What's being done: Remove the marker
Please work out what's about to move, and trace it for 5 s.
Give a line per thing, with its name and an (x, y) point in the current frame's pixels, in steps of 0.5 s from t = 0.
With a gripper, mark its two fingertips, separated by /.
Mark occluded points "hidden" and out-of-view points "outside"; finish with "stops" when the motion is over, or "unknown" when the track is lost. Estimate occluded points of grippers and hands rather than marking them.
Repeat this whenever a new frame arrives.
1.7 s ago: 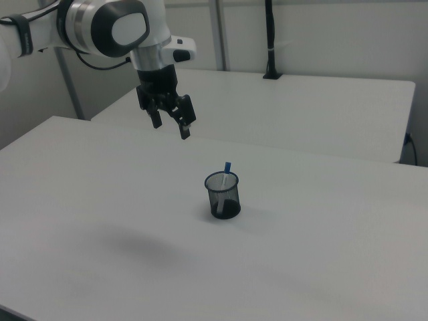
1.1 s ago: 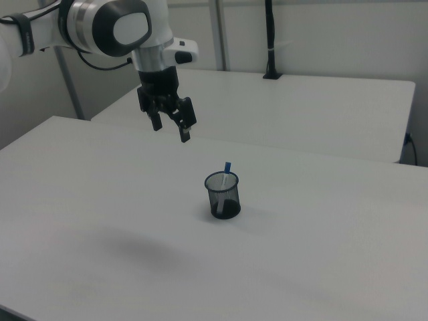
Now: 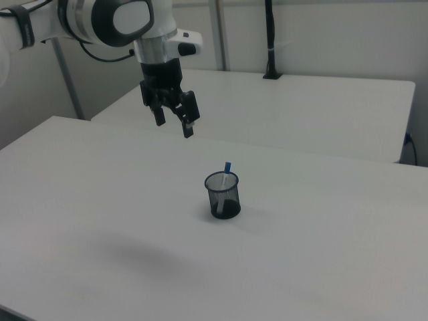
gripper: (189, 135)/(164, 125) (188, 136)/(161, 126) (183, 141)/(154, 132) (180, 143)/(152, 134) (181, 144)/(151, 135) (179, 148)/(149, 141) (204, 147)/(176, 141) (231, 152)/(205, 146) (253, 163)/(229, 157) (249, 166)/(226, 161) (242, 166)/(221, 161)

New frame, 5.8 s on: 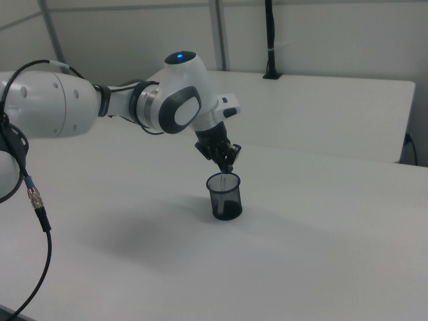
blue and white marker: (223, 189) (225, 185) (227, 157) (212, 139) (181, 133) (153, 149) (139, 171) (139, 187) (141, 200) (148, 207) (150, 210)
gripper: (231, 171)/(225, 170) (234, 169)/(229, 167) (238, 142)/(232, 141) (224, 104)/(219, 103) (188, 102)/(182, 101) (159, 132)/(154, 131) (147, 161)/(141, 160) (147, 173)/(142, 173) (150, 183)/(144, 182) (154, 187)/(146, 186) (159, 185)/(141, 183)

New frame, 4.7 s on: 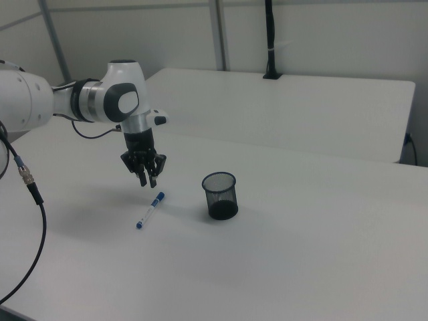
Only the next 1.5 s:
gripper: (154, 187)/(146, 186) (163, 180)/(140, 177) (170, 159)/(145, 154) (175, 147)/(150, 140)

